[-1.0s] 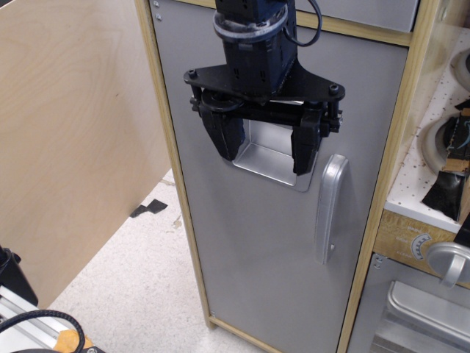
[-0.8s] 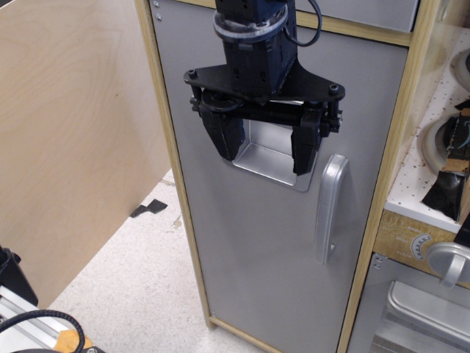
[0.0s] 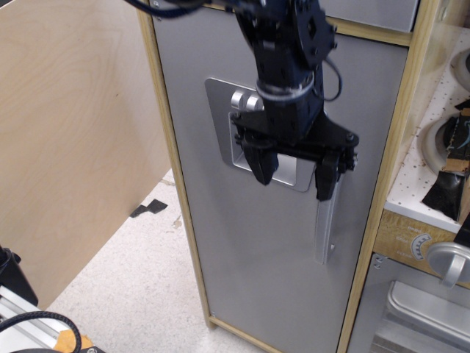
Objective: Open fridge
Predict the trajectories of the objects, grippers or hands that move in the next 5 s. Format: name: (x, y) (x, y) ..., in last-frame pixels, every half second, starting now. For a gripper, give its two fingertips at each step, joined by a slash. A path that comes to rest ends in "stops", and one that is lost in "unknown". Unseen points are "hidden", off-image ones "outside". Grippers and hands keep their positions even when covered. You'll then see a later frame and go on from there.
grey toy fridge door: (276, 179) (276, 179) (276, 179) (276, 180) (272, 184) (260, 194) (257, 197) (257, 197) (257, 197) (246, 201) (218, 207)
black robot gripper: (265, 184)/(323, 200) (290, 190)/(341, 206) (303, 190)/(351, 205) (311, 203)/(336, 210) (300, 217)/(325, 224) (289, 279)/(333, 288) (323, 313)/(391, 328) (380, 255)/(444, 276) (369, 224)/(425, 249) (346, 240)/(400, 270) (308, 248)/(366, 279)

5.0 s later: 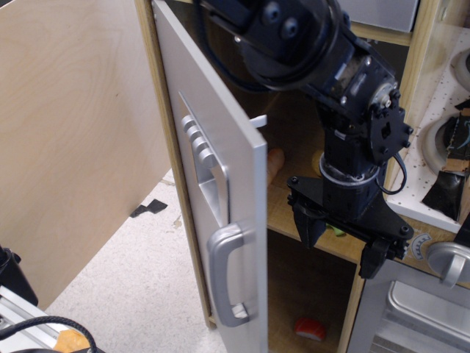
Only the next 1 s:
grey toy fridge door: (218, 207) (206, 211) (177, 217)
black robot gripper: (308, 248)/(366, 279) (256, 252)/(309, 286) (210, 246)/(257, 279)

